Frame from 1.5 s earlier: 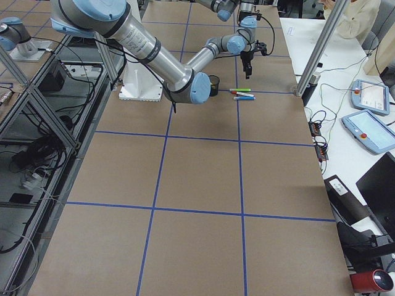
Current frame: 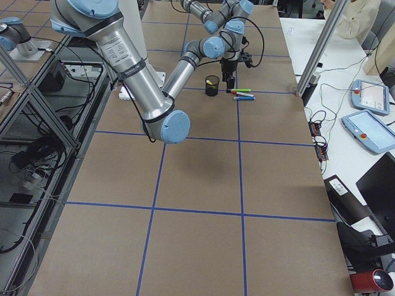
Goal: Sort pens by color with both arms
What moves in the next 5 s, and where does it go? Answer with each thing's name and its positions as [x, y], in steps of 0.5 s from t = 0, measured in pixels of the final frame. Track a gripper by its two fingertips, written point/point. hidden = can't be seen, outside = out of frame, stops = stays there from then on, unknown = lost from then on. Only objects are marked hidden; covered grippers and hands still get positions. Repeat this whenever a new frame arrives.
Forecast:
yellow marker pen: [212, 86] [212, 86] [212, 86] [212, 86] [212, 86] [212, 86] [212, 86] [212, 86] [212, 86] [212, 84] [212, 73]
robot's left gripper: [216, 59]/[221, 63] [214, 67]/[220, 73] [212, 71]/[218, 79] [209, 74]/[214, 81] [208, 77]/[213, 83] [207, 78]/[211, 83] [206, 79]/[209, 84] [206, 80]/[208, 83] [206, 81]/[207, 83] [205, 77]/[206, 79] [206, 68]/[207, 70]

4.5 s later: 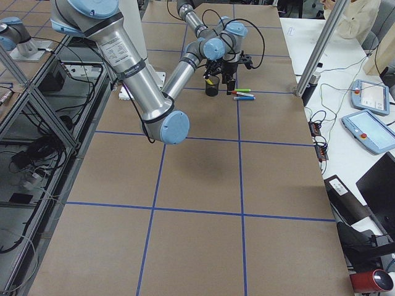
yellow marker pen: [212, 84] [212, 74] hidden hidden hidden [246, 76] [244, 79] [241, 83] stops
robot's left gripper: [205, 78]/[206, 79] [206, 68]/[207, 70] [213, 56]/[214, 57] [231, 48]/[232, 48] [242, 53]/[243, 54] [242, 68]/[242, 69] [235, 77]/[235, 79] [235, 77]/[234, 80] [246, 59]/[245, 64] [256, 35]/[254, 39] [251, 8]/[248, 12]
robot's right gripper: [224, 84]/[228, 95] [224, 84]/[228, 95] [224, 83]/[229, 94] [224, 84]/[229, 94] [225, 84]/[230, 95] [226, 85]/[230, 96] [226, 84]/[231, 95] [227, 84]/[231, 95] [242, 88]/[247, 100] [268, 117]/[275, 133] [272, 154]/[279, 174]

